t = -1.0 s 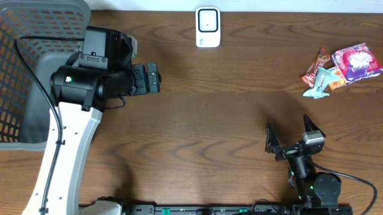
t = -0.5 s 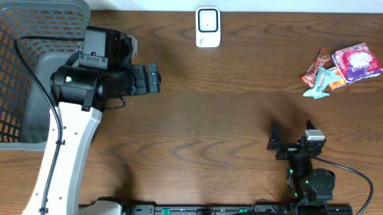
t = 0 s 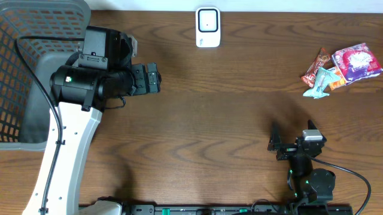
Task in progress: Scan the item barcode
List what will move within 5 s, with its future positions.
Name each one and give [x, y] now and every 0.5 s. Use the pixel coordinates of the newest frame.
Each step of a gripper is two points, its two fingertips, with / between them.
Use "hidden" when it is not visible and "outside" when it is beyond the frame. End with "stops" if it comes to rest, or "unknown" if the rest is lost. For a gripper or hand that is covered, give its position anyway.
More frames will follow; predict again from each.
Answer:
robot's left gripper: [127, 83]/[159, 78] [127, 83]/[159, 78] [127, 83]/[159, 78] [126, 84]/[158, 80] [122, 94]/[154, 94] [111, 123]/[142, 124] [109, 128]/[140, 129] [105, 131]/[136, 134] [100, 121]/[132, 123] stops

